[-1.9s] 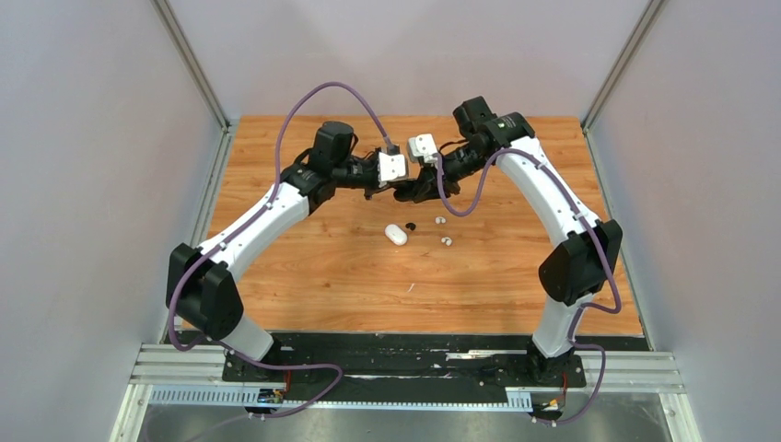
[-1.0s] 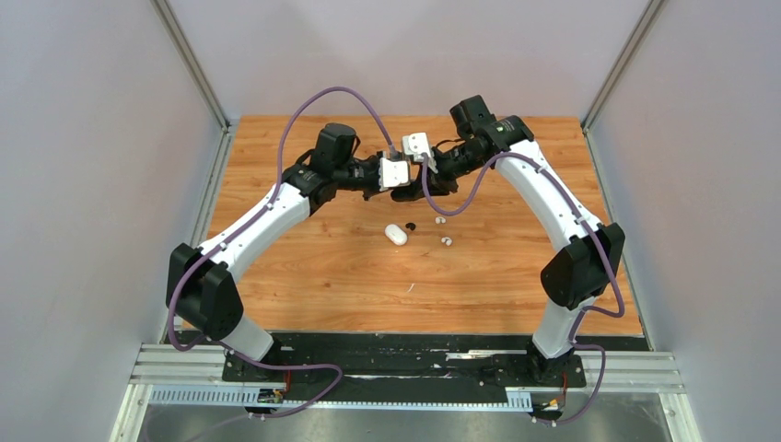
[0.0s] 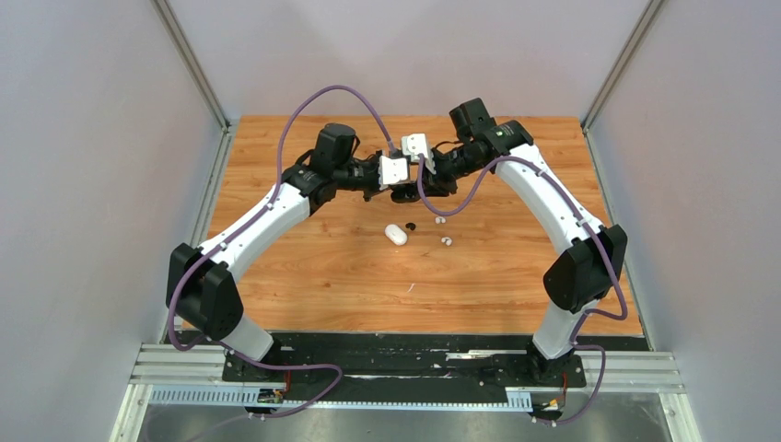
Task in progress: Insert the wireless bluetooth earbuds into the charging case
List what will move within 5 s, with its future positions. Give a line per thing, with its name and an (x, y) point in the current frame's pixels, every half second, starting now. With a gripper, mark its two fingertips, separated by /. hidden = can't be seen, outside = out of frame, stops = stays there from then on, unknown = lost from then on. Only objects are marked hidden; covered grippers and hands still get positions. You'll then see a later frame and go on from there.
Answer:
black charging case: (403, 193) (404, 193) (404, 193) (404, 193) (401, 186) (396, 184) (390, 187) stops
black earbud: hidden hidden hidden hidden hidden hidden (511, 258) (507, 246) (507, 231) stops
robot's left gripper: (406, 183)/(406, 184) (406, 184)/(406, 184) (407, 184)/(407, 185) (407, 184)/(407, 185) (402, 175)/(402, 175) (392, 176)/(392, 176) (386, 175)/(386, 175) stops
robot's right gripper: (415, 197)/(414, 192) (414, 198)/(414, 193) (414, 199)/(413, 194) (414, 198)/(414, 194) (430, 201)/(430, 197) (482, 226)/(485, 225) (506, 263)/(510, 264) (488, 243)/(507, 249) (484, 220)/(494, 218) (493, 221)/(498, 212) (508, 212)/(513, 206)

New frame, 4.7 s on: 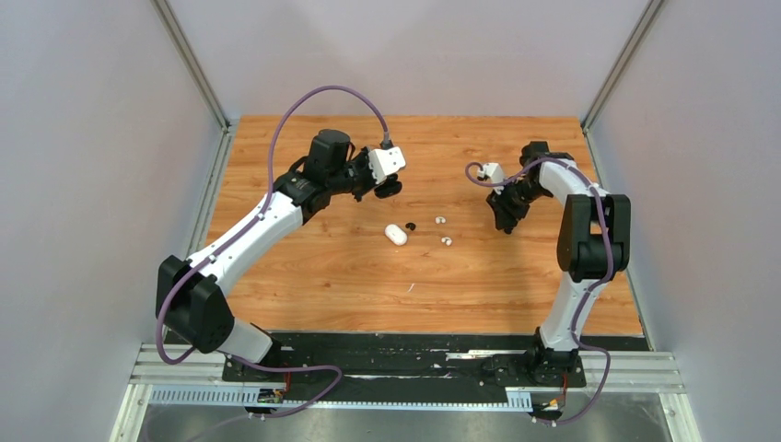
black earbud: (508, 230) (508, 230) (508, 230) (508, 230) (508, 230) (499, 228) (493, 232) (493, 237) stops
robot's right gripper: (498, 227)/(502, 220) (509, 216)/(513, 210) (505, 222)/(508, 215) (504, 229)/(507, 222) (506, 232)/(508, 227) (505, 216)/(507, 215) (491, 234)/(493, 236) (492, 237)/(495, 242) (496, 223)/(505, 234) (476, 220)/(481, 214) (492, 241)/(489, 230)

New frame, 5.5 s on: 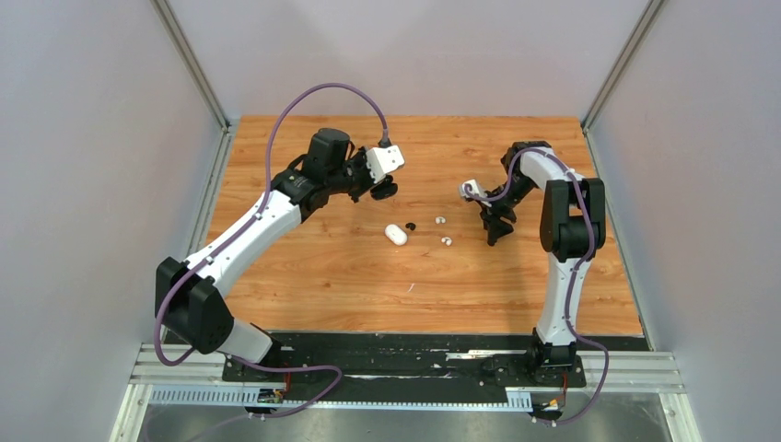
black charging case: (383, 189) (383, 189) (383, 189) (386, 190) (398, 180) (408, 171) stops
black earbud: (492, 242) (492, 242) (492, 242) (480, 208) (444, 171) hidden hidden hidden hidden hidden hidden
robot's left gripper: (379, 179)/(379, 179) (379, 179)/(379, 179) (379, 179)/(379, 179) (380, 179)/(380, 179) (395, 173)/(395, 173) (403, 162)/(403, 162) stops
robot's right gripper: (490, 241)/(486, 231) (492, 246)/(488, 237) (492, 244)/(491, 241) (488, 226)/(487, 223) (445, 160)/(447, 157) (410, 164)/(411, 159) stops

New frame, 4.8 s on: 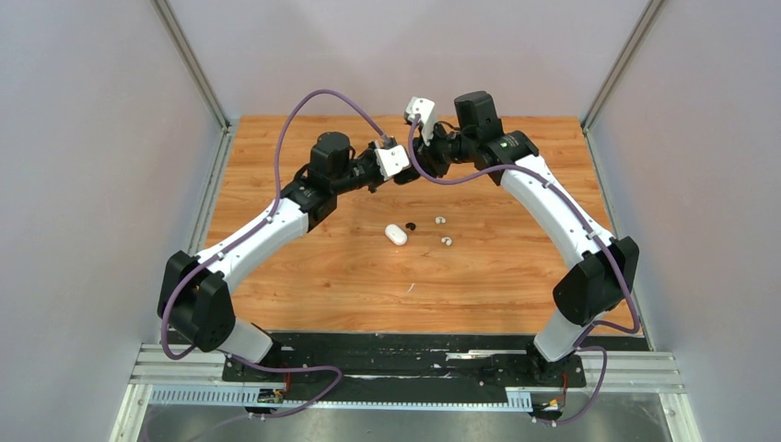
black charging case: (406, 173) (406, 172) (406, 170) (407, 169) (408, 168) (410, 166) (412, 165) (412, 164) (406, 165) (382, 173) (368, 177)
robot's left gripper: (403, 162)/(403, 162) (403, 161)/(403, 161) (403, 158)/(403, 158) (403, 158)/(403, 158) (403, 157)/(403, 157) (404, 155)/(404, 155) (407, 155)/(407, 155) (406, 155)/(406, 155) (403, 155)/(403, 155) (373, 165)/(373, 165) (351, 169)/(351, 169)
robot's right gripper: (409, 167)/(412, 162) (409, 166)/(412, 161) (407, 166)/(413, 157) (404, 169)/(416, 154) (419, 149)/(432, 134) (421, 159)/(431, 150) (417, 160)/(424, 156) (416, 160)/(423, 158) (418, 155)/(426, 153) (437, 167)/(445, 163) (414, 213)/(420, 204)

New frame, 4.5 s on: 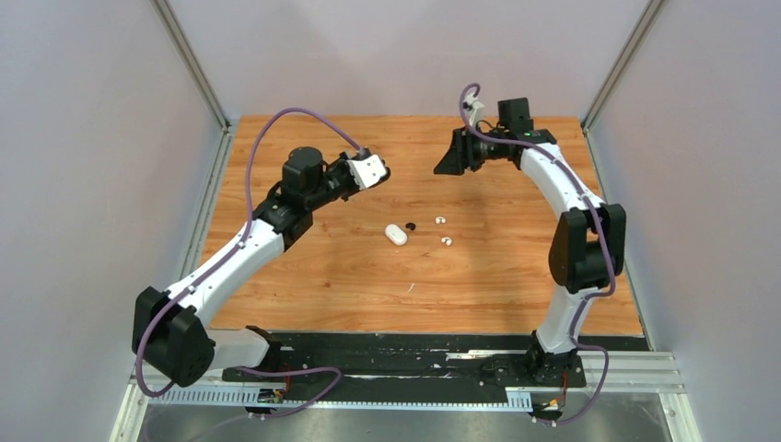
black charging case: (379, 173) (367, 177) (356, 181) (357, 181) (358, 182) (358, 182) (359, 184) (371, 183) (388, 180) (400, 179) (405, 178)
black earbud: (411, 226) (411, 226) (411, 226) (411, 226) (411, 226) (411, 226) (413, 222) (423, 194) (427, 171) hidden hidden
robot's left gripper: (370, 165)/(370, 165) (350, 169)/(350, 169) (349, 171)/(349, 171) (349, 172)/(349, 172) (349, 172)/(349, 172) (350, 173)/(350, 173) (350, 173)/(350, 173) (366, 177)/(366, 177) (395, 170)/(395, 170) (402, 170)/(402, 170) (402, 168)/(402, 168)
robot's right gripper: (434, 171)/(443, 167) (413, 215)/(419, 206) (413, 223)/(417, 212) (411, 223)/(417, 214) (410, 225)/(414, 218) (409, 227)/(412, 222) (410, 223)/(410, 223) (431, 188)/(431, 187) (414, 172)/(414, 171) (403, 177)/(403, 176) (395, 181)/(394, 180)

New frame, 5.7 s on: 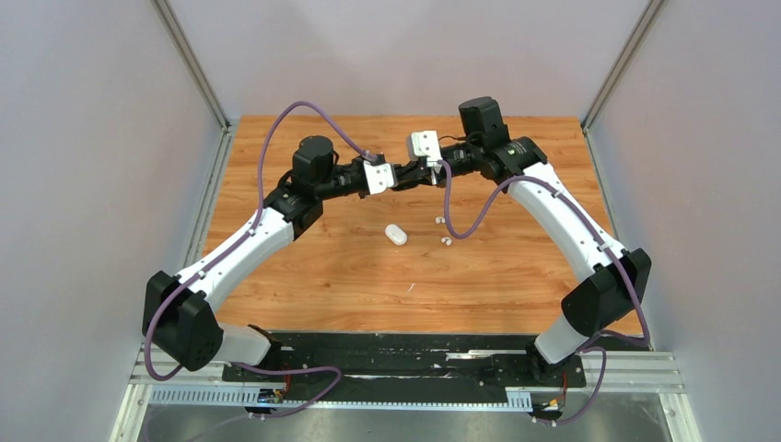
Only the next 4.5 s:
robot's right gripper: (396, 180)/(395, 179) (396, 180)/(396, 179) (396, 181)/(395, 180) (397, 181)/(397, 180) (392, 184)/(392, 182) (391, 189)/(390, 180) (394, 190)/(394, 177) (393, 190)/(393, 173) (406, 177)/(409, 153) (423, 172)/(428, 156)

